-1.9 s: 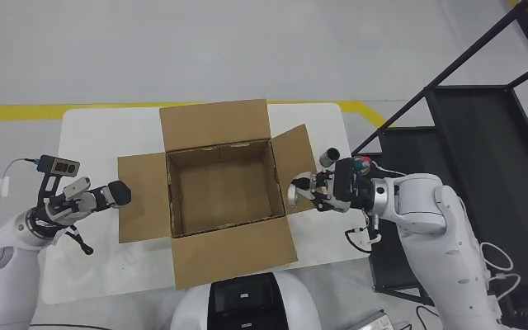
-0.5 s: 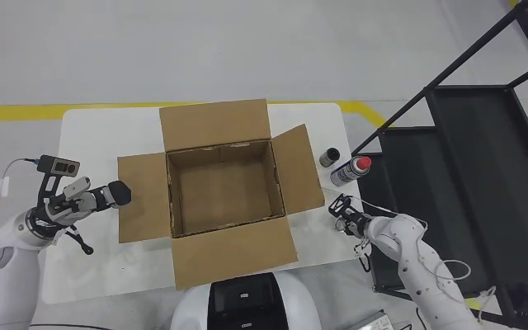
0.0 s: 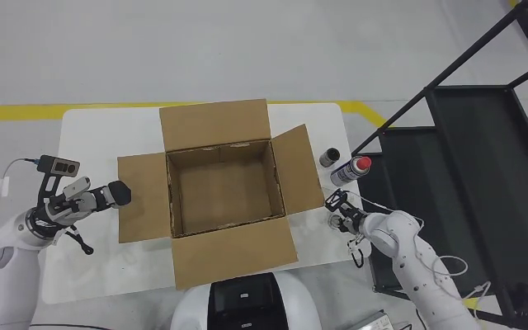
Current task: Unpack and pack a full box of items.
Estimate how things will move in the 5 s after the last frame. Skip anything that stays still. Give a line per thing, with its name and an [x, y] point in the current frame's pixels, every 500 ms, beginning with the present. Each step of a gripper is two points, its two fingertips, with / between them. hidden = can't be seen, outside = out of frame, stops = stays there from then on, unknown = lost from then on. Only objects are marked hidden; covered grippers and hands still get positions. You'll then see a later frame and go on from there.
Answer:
white ring: [335, 222] [334, 221] [334, 221] [335, 220] [329, 201] [322, 177] [280, 173] [248, 183] [241, 189] stops
robot's right gripper: [332, 221]/[342, 211] [340, 224]/[352, 212] [332, 223]/[345, 210] [334, 219]/[338, 215] [345, 204]/[345, 204] [348, 167]/[349, 167] [272, 159]/[273, 158] [245, 176]/[246, 176] [240, 183]/[241, 181] [221, 203]/[232, 160] [276, 190]/[302, 133]

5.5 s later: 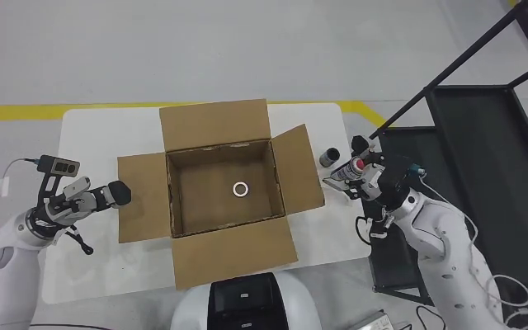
blue spray can with red cap: [350, 171] [350, 171] [350, 171] [356, 167] [366, 160] [376, 154] [350, 153] [297, 159] [254, 164] [240, 165] [227, 171]
robot's right gripper: [322, 181]/[356, 136] [343, 171]/[383, 137] [344, 182]/[382, 161] [336, 181]/[370, 165] [337, 170]/[364, 159] [365, 156]/[386, 147] [330, 159]/[352, 132] [255, 182]/[265, 153] [245, 182]/[255, 155] [236, 185]/[241, 157] [233, 181]/[233, 157]

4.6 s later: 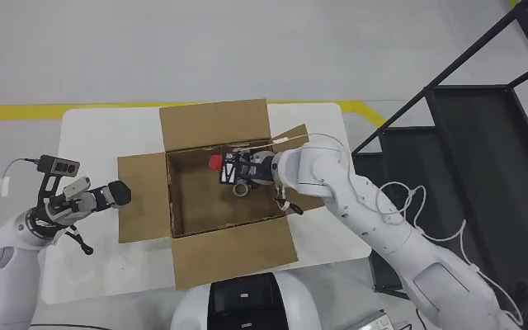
white ring: [240, 189] [240, 189] [238, 196] [238, 202] [240, 207] [241, 211] [242, 216] stops
blue spray can with red cap: [236, 165] [224, 172] [228, 176] [230, 170] [233, 180] [235, 190] [238, 200] stops
gray metal tube: hidden [329, 157] [329, 157] hidden hidden hidden [329, 157] [329, 157] [329, 157] [329, 156] [335, 145]
robot's right gripper: [235, 180]/[238, 154] [232, 184]/[232, 160] [219, 195]/[219, 156] [222, 196]/[221, 138] [284, 186]/[303, 131] [284, 186]/[303, 131] [346, 151]/[382, 122] [329, 159]/[360, 141] [320, 163]/[349, 148] [317, 160]/[341, 149] [326, 148]/[336, 143]

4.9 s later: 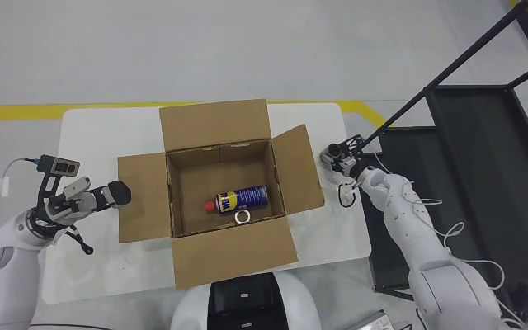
gray metal tube: [331, 153] [351, 111] [265, 140] [250, 152] [234, 164] [226, 173] [227, 177] [227, 178] stops
robot's left gripper: [131, 188]/[83, 182] [131, 188]/[83, 181] [131, 188]/[83, 182] [131, 188]/[83, 182] [131, 188]/[83, 182] [131, 188]/[83, 182] [120, 182]/[77, 172] [106, 185]/[84, 168] [144, 174]/[130, 163] [153, 173]/[120, 173] [193, 183]/[179, 176]
robot's right gripper: [322, 154]/[333, 149] [340, 115]/[354, 104] [253, 152]/[260, 132] [220, 174]/[224, 157] [220, 179]/[223, 165] [223, 195]/[224, 163] [218, 204]/[214, 155] [269, 207]/[269, 149] [337, 166]/[346, 137] [304, 199]/[307, 173] [266, 224]/[270, 188]

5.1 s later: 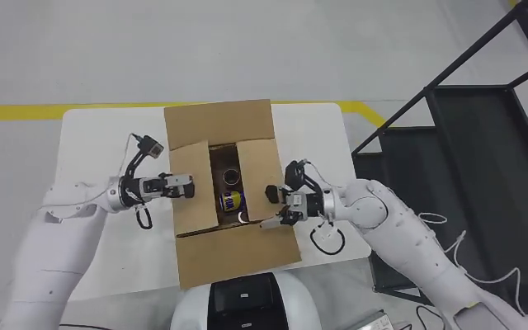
cardboard box: [230, 190] [230, 190] [230, 190] [230, 190] [230, 190] [224, 174] [221, 167] [221, 167] [221, 181] stops
robot's left gripper: [198, 185]/[189, 179] [203, 190]/[204, 188] [175, 177]/[158, 177] [174, 177]/[160, 175] [147, 141]/[132, 128] [153, 122]/[138, 97] [165, 113]/[152, 82] [177, 109]/[166, 78] [177, 115]/[151, 88] [179, 150]/[161, 127] [179, 169]/[166, 149]
robot's right gripper: [261, 227]/[267, 191] [264, 224]/[268, 182] [303, 234]/[308, 194] [299, 239]/[303, 201] [296, 290]/[298, 263] [287, 272]/[272, 243] [291, 257]/[271, 227] [295, 256]/[276, 224] [284, 239]/[272, 210] [266, 220]/[272, 196] [266, 218]/[275, 195]

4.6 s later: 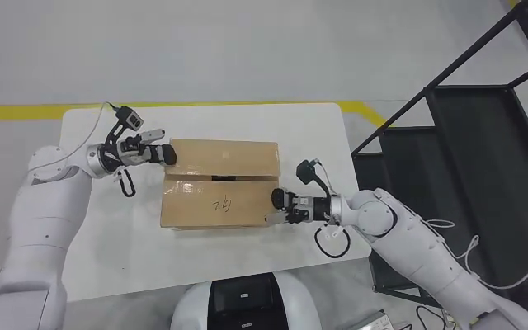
clear tape strip: [316, 191] [316, 191] [316, 191] [316, 191] [316, 191] [316, 190] [318, 184] [320, 175] [307, 167] [284, 170] [275, 173]
robot's left gripper: [178, 154]/[161, 132] [179, 173]/[168, 154] [176, 178]/[166, 160] stops
robot's right gripper: [265, 220]/[273, 196] [267, 216]/[277, 194] [290, 226]/[292, 213] [290, 216]/[287, 215] [288, 206]/[285, 218] [300, 178]/[285, 197] [332, 170]/[310, 183] [324, 167]/[311, 175] [312, 161]/[312, 161] [265, 171]/[265, 171] [238, 185]/[238, 185]

